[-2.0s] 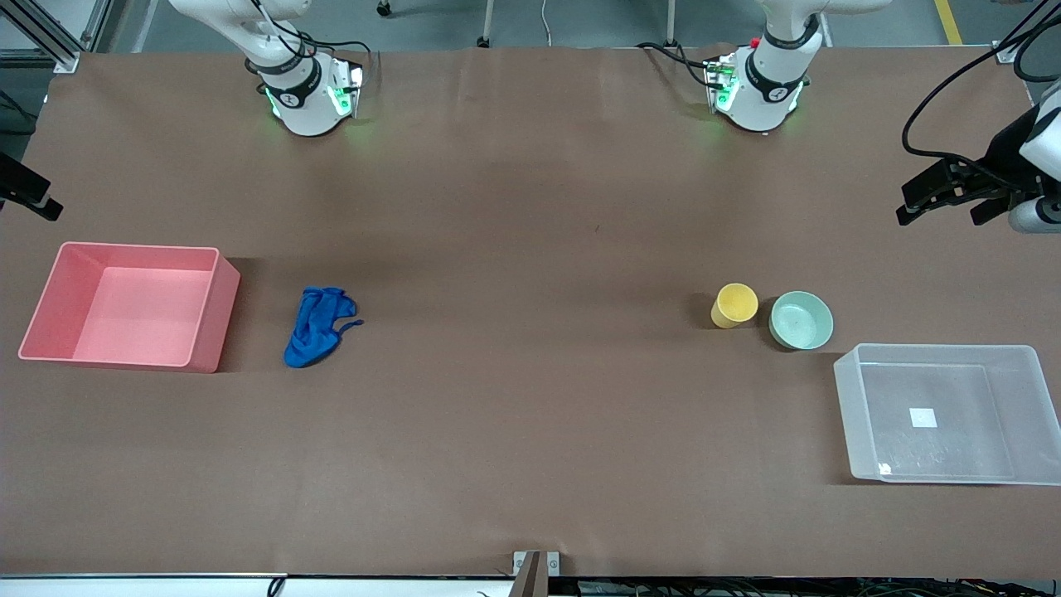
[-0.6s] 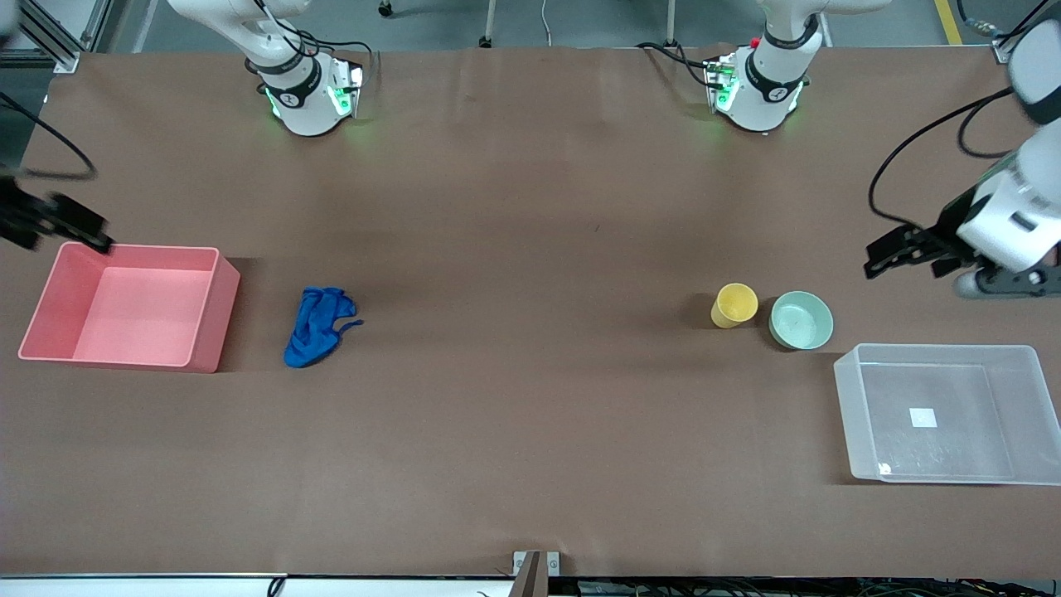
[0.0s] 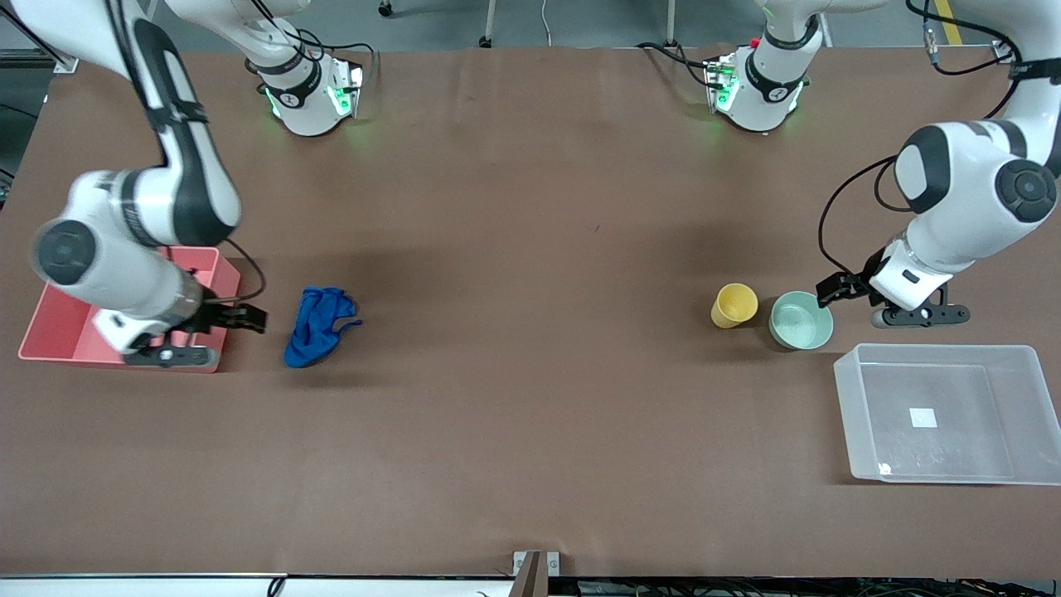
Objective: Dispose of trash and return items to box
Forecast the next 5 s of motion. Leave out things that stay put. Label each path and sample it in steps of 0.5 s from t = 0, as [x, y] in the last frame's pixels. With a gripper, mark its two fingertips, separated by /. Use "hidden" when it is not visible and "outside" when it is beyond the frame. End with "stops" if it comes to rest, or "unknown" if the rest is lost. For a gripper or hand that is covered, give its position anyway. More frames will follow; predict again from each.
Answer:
blue cloth: [320, 325] [320, 325] [320, 325] [308, 321] [207, 307] [121, 302] [137, 314] [164, 323] stops
mint green bowl: [801, 320] [801, 320] [800, 319] [795, 318] [827, 330] [884, 361] [924, 407] [916, 415] [911, 415] stops
robot's left gripper: [822, 304]/[868, 302] [806, 312]/[848, 310] [801, 317]/[833, 315] [813, 320]/[816, 320] [844, 320]/[846, 320] [915, 371]/[917, 371] [963, 415]/[965, 415] [936, 416]/[938, 416] [944, 422]/[975, 424] [915, 385]/[965, 390] [804, 334]/[848, 338]
robot's right gripper: [212, 329]/[262, 328] [271, 340]/[315, 337] [286, 339]/[319, 336] [295, 331]/[301, 331] [192, 311]/[198, 311] [73, 316]/[80, 315] [117, 318]/[126, 317] [65, 328]/[111, 322] [16, 314]/[82, 317] [2, 236]/[65, 253] outside/[46, 231]

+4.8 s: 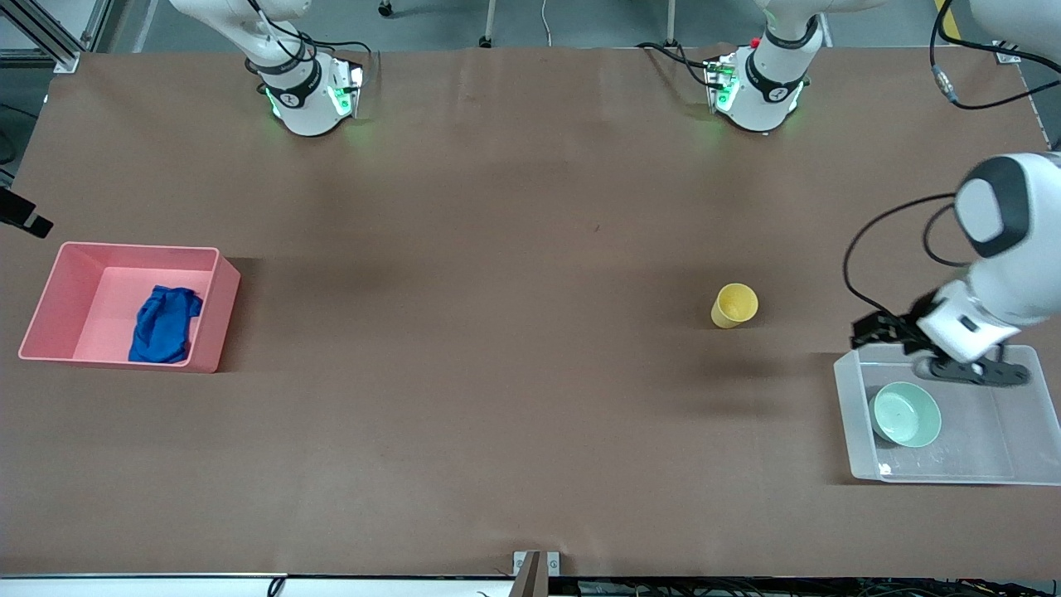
yellow cup: [734, 305] [734, 305] [734, 304] [733, 303] [745, 307] [828, 343] [915, 379] [944, 398] [928, 403] [915, 411] [915, 411]
robot's left gripper: [852, 344]/[899, 349] [782, 331]/[824, 335] [745, 316]/[784, 320] [740, 305]/[764, 307] [748, 309]/[750, 309] [793, 342]/[794, 343] [936, 382]/[938, 382] [965, 399]/[966, 399] [940, 404]/[943, 404] [933, 406]/[961, 405] [956, 402]/[1006, 406]

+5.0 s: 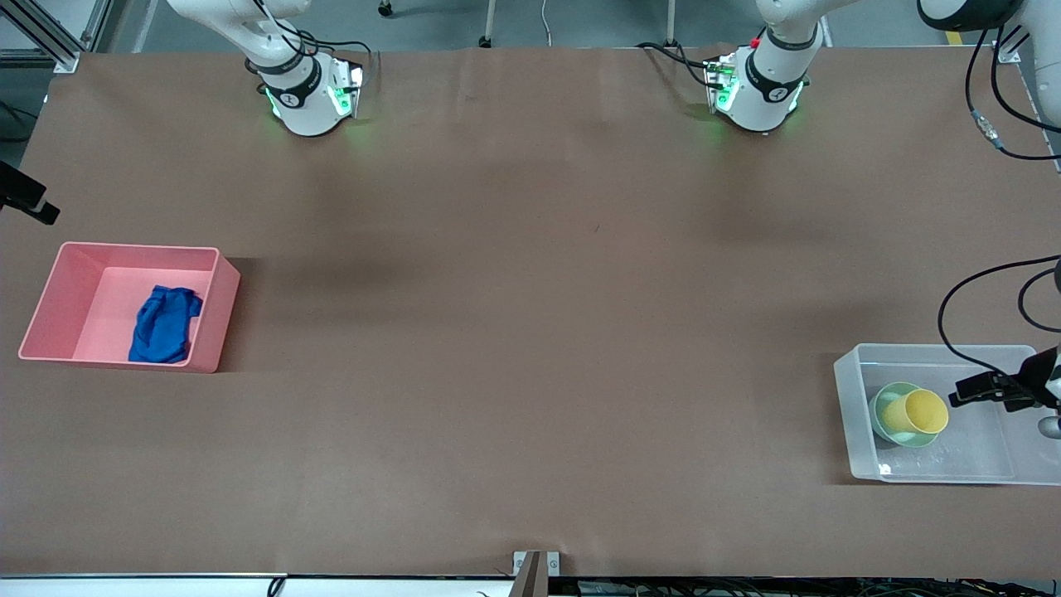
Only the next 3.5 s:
robot's left gripper: [954, 402]/[1004, 407] [954, 398]/[1008, 405] [925, 364]/[980, 370] [910, 345]/[966, 350] [910, 344]/[968, 349] [929, 300]/[993, 306] [933, 248]/[1004, 252] [947, 207]/[1020, 208]

